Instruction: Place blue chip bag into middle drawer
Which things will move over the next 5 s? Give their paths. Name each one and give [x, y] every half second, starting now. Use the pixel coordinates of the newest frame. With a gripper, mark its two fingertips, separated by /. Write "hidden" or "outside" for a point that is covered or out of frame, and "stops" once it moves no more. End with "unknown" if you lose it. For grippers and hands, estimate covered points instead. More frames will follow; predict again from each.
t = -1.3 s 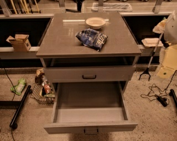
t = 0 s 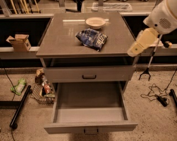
blue chip bag: [92, 39] [92, 39] [92, 39] [92, 39] [92, 39] [92, 39] [92, 39] [90, 39] [95, 38] [104, 40] [114, 45]
robot gripper with yellow fingers: [131, 55]/[128, 51] [123, 51]/[121, 47] [113, 48]/[112, 44] [99, 46]/[99, 40] [91, 44]/[91, 37] [87, 45]/[87, 36] [85, 47]/[86, 38] [87, 46]/[88, 41] [96, 44]/[97, 41] [108, 44]/[108, 41] [117, 50]/[117, 47]

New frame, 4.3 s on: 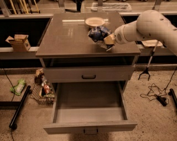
blue chip bag: [101, 38] [111, 44] [114, 48] [115, 56] [117, 72] [116, 80] [112, 88] [107, 97] [103, 105] [100, 107] [100, 108]
robot gripper with yellow fingers: [105, 42]/[105, 39] [114, 48]/[114, 45] [118, 52]/[118, 49] [119, 60]/[119, 57] [122, 77]/[122, 75] [121, 85]/[120, 82] [116, 93]/[116, 91] [111, 101]/[111, 99] [106, 109]/[106, 107] [103, 111]/[103, 108] [103, 111]/[103, 109]

